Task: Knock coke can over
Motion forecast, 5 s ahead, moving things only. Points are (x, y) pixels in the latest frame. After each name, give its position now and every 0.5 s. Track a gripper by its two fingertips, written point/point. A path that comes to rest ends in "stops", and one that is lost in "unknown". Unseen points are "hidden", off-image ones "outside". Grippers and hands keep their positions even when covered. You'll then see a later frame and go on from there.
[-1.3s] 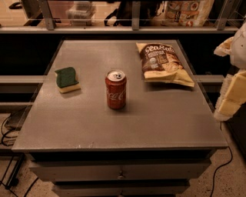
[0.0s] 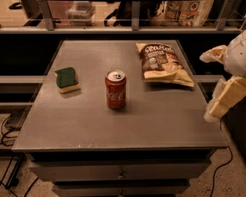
red coke can: (116, 90) (116, 90) (116, 90) (116, 90) (116, 90) (115, 91) (110, 93) (104, 90) (104, 87) (107, 88) (110, 88)
robot gripper: (201, 58)/(208, 119) (180, 61)/(189, 118) (171, 60)/(180, 116) (156, 65)/(161, 118) (141, 70)/(142, 120) (126, 76)/(124, 117) (111, 83)/(106, 106) (103, 80)/(101, 102) (103, 80)/(104, 100) (107, 81)/(109, 101) (110, 82)/(113, 101)

